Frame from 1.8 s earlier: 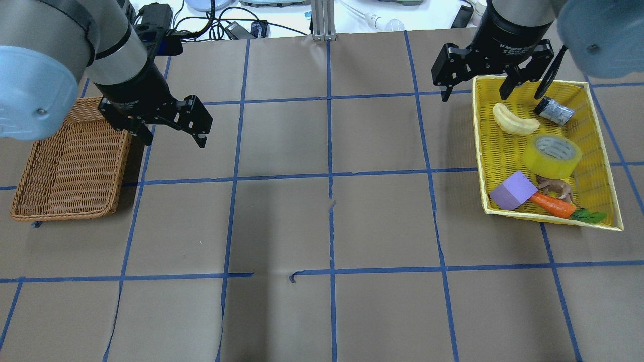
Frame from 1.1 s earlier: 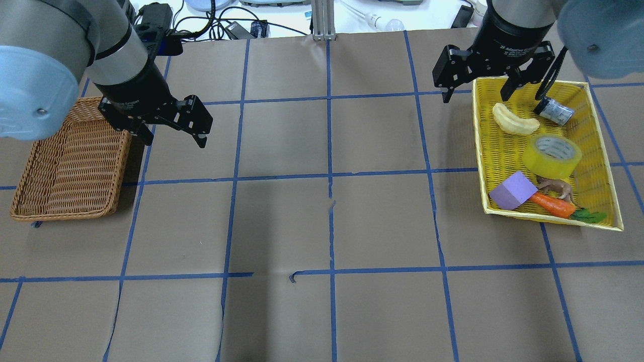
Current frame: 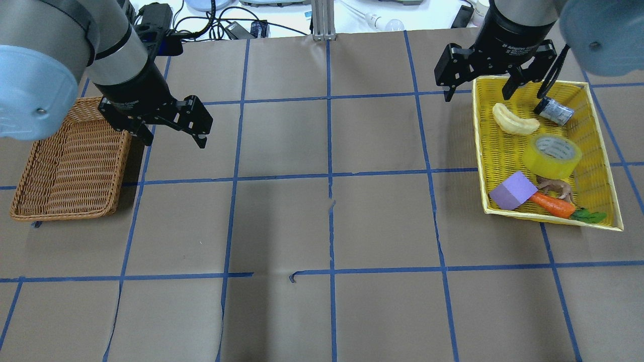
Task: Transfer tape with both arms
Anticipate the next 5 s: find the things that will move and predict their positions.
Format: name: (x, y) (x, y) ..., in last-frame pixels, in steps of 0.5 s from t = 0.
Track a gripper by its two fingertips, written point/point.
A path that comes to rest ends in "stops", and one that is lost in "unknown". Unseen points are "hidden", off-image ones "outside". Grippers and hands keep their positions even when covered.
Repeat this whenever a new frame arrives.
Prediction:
yellow tape roll: (552, 156) (552, 156) (552, 156) (552, 156) (552, 156) (552, 156) (556, 152) (548, 135) (505, 100) (427, 110) (375, 117)
robot's right gripper: (450, 94)/(504, 93) (468, 89)/(522, 89) (518, 95)/(565, 87) (542, 136)/(575, 122) (540, 152)/(562, 131) (539, 166)/(555, 146) (545, 164)/(550, 158) (550, 139)/(556, 133) (495, 106)/(502, 102) (405, 110)/(413, 106) (350, 120)/(357, 116)

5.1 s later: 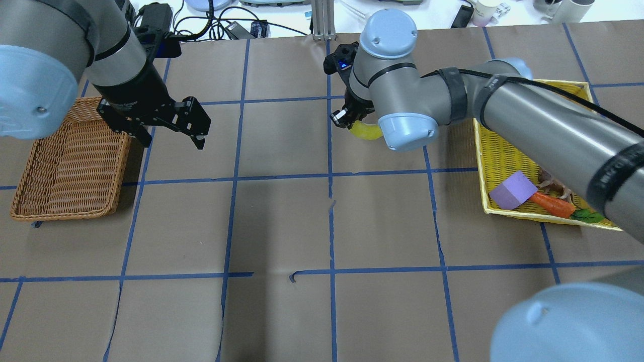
yellow tape roll: (368, 117) (341, 146) (336, 177) (334, 202) stops
robot's left gripper: (151, 144)/(200, 145) (150, 144)/(199, 145) (150, 144)/(199, 145) (150, 144)/(199, 145) (152, 143)/(200, 144) (166, 143)/(214, 143) (224, 147)/(268, 147) (271, 163)/(311, 164) (292, 181)/(329, 181) (295, 201)/(330, 203) (305, 205)/(322, 206)
robot's right gripper: (341, 123)/(348, 120) (322, 156)/(329, 152) (322, 196)/(329, 192) (318, 206)/(327, 201) (305, 184)/(337, 170) (350, 120)/(393, 111) (425, 93)/(476, 90) (435, 96)/(488, 94) stops

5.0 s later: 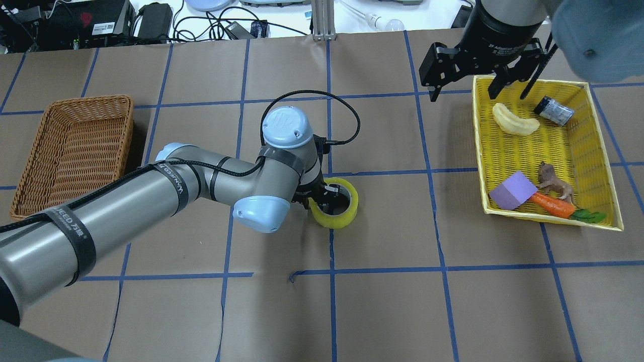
yellow tape roll: (334, 202) (308, 191) (223, 153) (128, 146) (70, 161) (71, 164) (82, 165) stops
robot's left gripper: (305, 205)/(322, 206) (290, 191)/(298, 192) (204, 152)/(213, 153) (109, 142)/(117, 144) (41, 156)/(49, 159) (47, 153)/(59, 156) (27, 112)/(65, 121) (85, 93)/(129, 93) (147, 106)/(196, 102) (158, 117)/(209, 115) (158, 123)/(209, 121)

